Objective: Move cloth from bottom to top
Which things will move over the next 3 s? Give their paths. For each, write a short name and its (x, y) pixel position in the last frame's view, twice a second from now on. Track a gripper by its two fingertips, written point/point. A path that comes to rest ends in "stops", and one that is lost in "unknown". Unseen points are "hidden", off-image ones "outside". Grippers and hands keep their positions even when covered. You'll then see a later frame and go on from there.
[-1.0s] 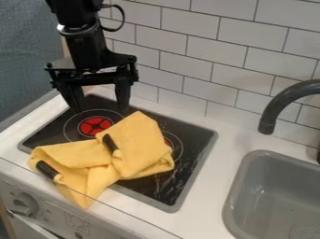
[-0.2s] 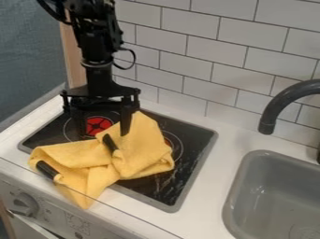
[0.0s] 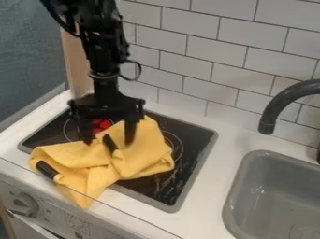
yellow cloth: (107, 158) (108, 157) (112, 151) (121, 141) (124, 138) (128, 137) (130, 136)
black robot gripper: (88, 144)/(129, 145) (98, 149)/(136, 151) (108, 140)/(145, 142) (120, 127)/(155, 128) (124, 123)/(158, 124) (129, 120)/(165, 118) (133, 103)/(170, 96)

